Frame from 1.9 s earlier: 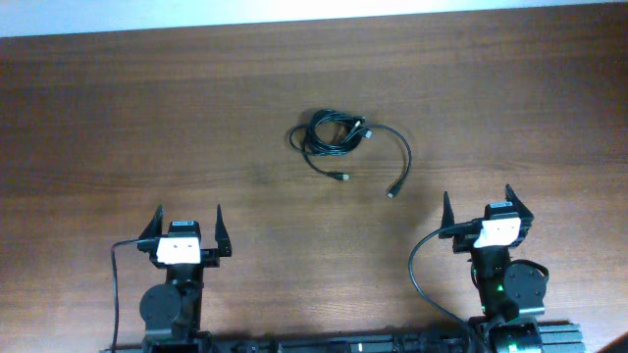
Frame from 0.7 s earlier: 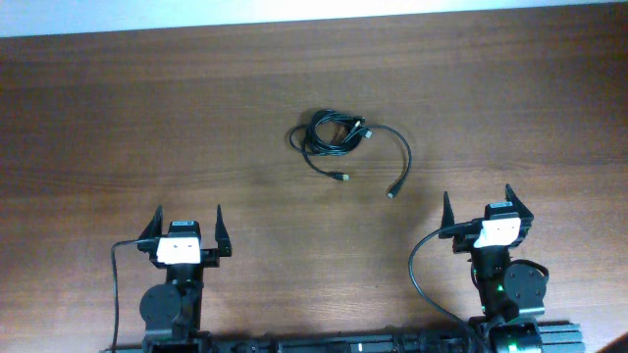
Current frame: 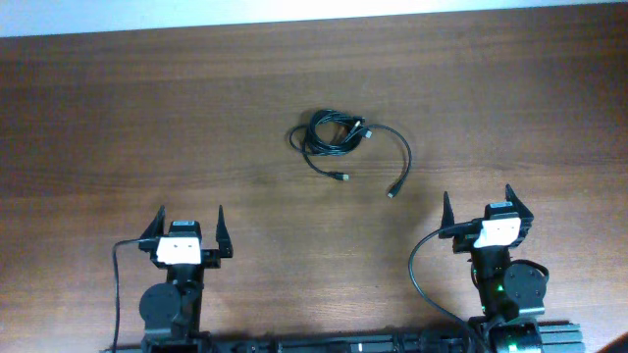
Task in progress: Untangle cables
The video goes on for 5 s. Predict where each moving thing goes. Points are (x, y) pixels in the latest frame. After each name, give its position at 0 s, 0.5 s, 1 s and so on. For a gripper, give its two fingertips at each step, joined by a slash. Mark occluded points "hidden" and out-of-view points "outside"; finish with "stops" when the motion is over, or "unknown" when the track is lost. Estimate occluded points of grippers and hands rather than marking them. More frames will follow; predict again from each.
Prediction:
robot's left gripper: (166, 208)/(219, 208) (165, 184)/(219, 187) (188, 193)/(236, 195) (224, 160)/(269, 171) (249, 159)/(291, 173) (249, 156)/(291, 170) (248, 156)/(291, 170) (248, 158)/(291, 172) (257, 135)/(299, 147) (264, 123)/(307, 131) (267, 90)/(313, 96)
robot's right gripper: (447, 194)/(501, 188) (448, 194)/(501, 188) (448, 194)/(501, 188) (447, 194)/(501, 188) (447, 194)/(501, 188) (448, 194)/(501, 188) (447, 194)/(501, 188) (446, 194)/(500, 187) (442, 195)/(493, 189) (439, 181)/(491, 174) (437, 163)/(488, 158)

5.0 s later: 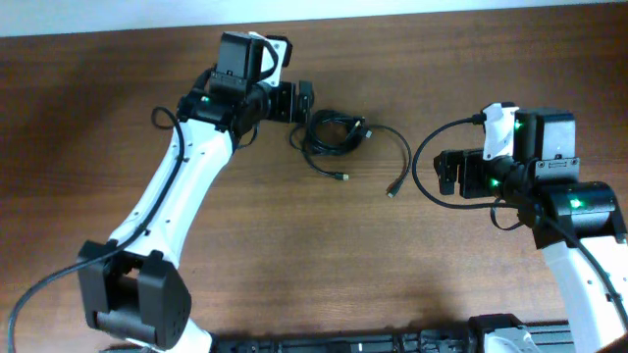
black cable bundle: (341, 140) (341, 153) (341, 166) (350, 181) (364, 190) (373, 195) stops
robot's left gripper: (267, 90)/(313, 96) (309, 131)/(340, 137) (314, 149)/(327, 151) (332, 158)/(332, 158) (349, 167)/(349, 167) (362, 169)/(364, 170) (352, 167)/(372, 174) (352, 169)/(359, 172) (339, 163)/(366, 173) (354, 187)/(391, 182) (363, 189)/(399, 171)
robot's right gripper: (437, 163)/(488, 158) (436, 161)/(488, 157) (436, 161)/(488, 157) (403, 157)/(444, 155) (386, 172)/(402, 175) (392, 173)/(392, 173) (393, 173)/(393, 173) (387, 173)/(388, 173) stops

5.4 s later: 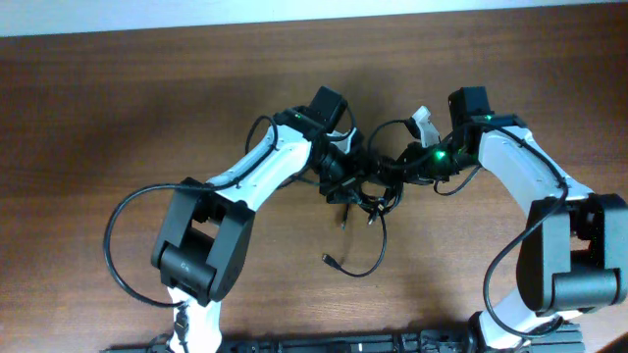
black cable bundle: (371, 198) (369, 196) (355, 192) (346, 187) (345, 185) (339, 170) (333, 151) (331, 144) (335, 155) (341, 173) (341, 173)
robot's left gripper: (363, 199)/(392, 184) (378, 208)/(378, 208) (297, 146)/(297, 146) (233, 142)/(250, 114) (329, 184)/(361, 183) (342, 190)/(342, 190) (308, 141)/(342, 142) (333, 142)/(360, 157) (385, 197)/(389, 199) (318, 162)/(341, 167) (315, 163)/(338, 167)
robot's right gripper: (389, 175)/(389, 175) (389, 175)/(389, 175) (389, 176)/(389, 176) (390, 177)/(390, 177) (387, 173)/(387, 173) (387, 173)/(387, 173) (387, 176)/(390, 177) (396, 175)/(404, 177) (406, 172)/(415, 175) (387, 173)/(400, 176) (381, 182)/(389, 183)

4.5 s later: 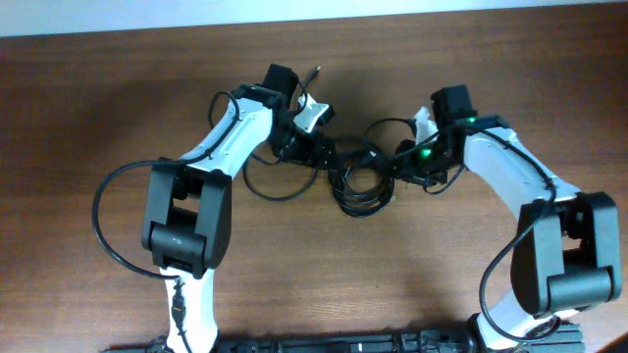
black cable bundle: (341, 173) (341, 173) (341, 173) (341, 173) (335, 166) (331, 156) (324, 153) (316, 163) (315, 158) (311, 150) (307, 147)
robot's left gripper: (318, 162)/(341, 167) (315, 163)/(338, 167) (330, 159)/(353, 166) (326, 159)/(345, 165) (330, 173)/(331, 173) (302, 124)/(303, 123) (301, 103)/(302, 103) (230, 133)/(258, 130) (293, 167)/(293, 167) (276, 140)/(302, 137) (285, 151)/(285, 151)
robot's right gripper: (387, 173)/(400, 176) (381, 182)/(389, 183) (382, 181)/(382, 181) (381, 181)/(382, 181) (379, 182)/(379, 182) (376, 182)/(376, 182) (381, 186)/(382, 186) (384, 189)/(384, 190) stops

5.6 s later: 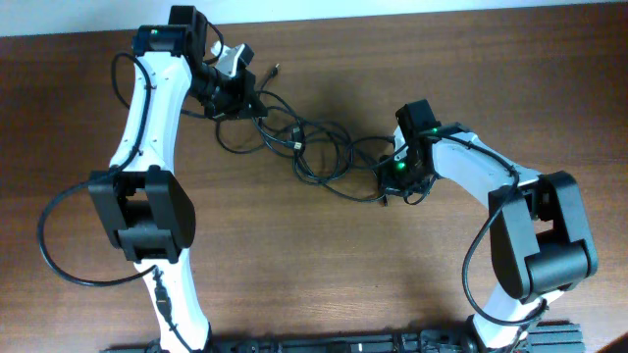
black cable bundle: (302, 143) (302, 150) (301, 156) (300, 163) (301, 162) (302, 158) (302, 154) (302, 156) (303, 156) (310, 158) (310, 168)
robot's left gripper: (266, 112)/(266, 112) (257, 126)/(257, 126) (257, 127)/(257, 127) (252, 128)/(258, 127) (260, 171)/(273, 169) (249, 149)/(249, 149) (228, 97)/(237, 85) (277, 142)/(311, 141) (296, 168)/(316, 179) (321, 164)/(321, 164) (236, 115)/(236, 115)

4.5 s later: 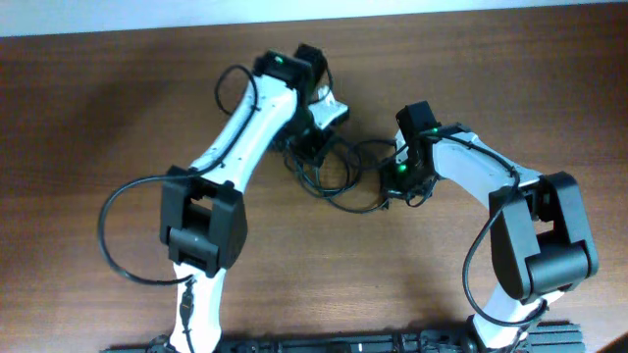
black cable bundle: (310, 158) (310, 168) (311, 174) (315, 176) (318, 177) (318, 177) (318, 177) (318, 176) (319, 175) stops
robot's left gripper: (321, 164)/(321, 164) (236, 115)/(236, 115) (229, 112)/(253, 111) (250, 132)/(278, 141) (226, 160)/(259, 168) (287, 171)/(312, 177) (308, 198)/(327, 196) (316, 195)/(324, 194) (311, 185)/(328, 183) (303, 174)/(321, 171) (298, 168)/(301, 167)
robot's right gripper: (387, 195)/(387, 195) (389, 196)/(389, 196) (389, 196)/(389, 196) (401, 194)/(401, 194) stops

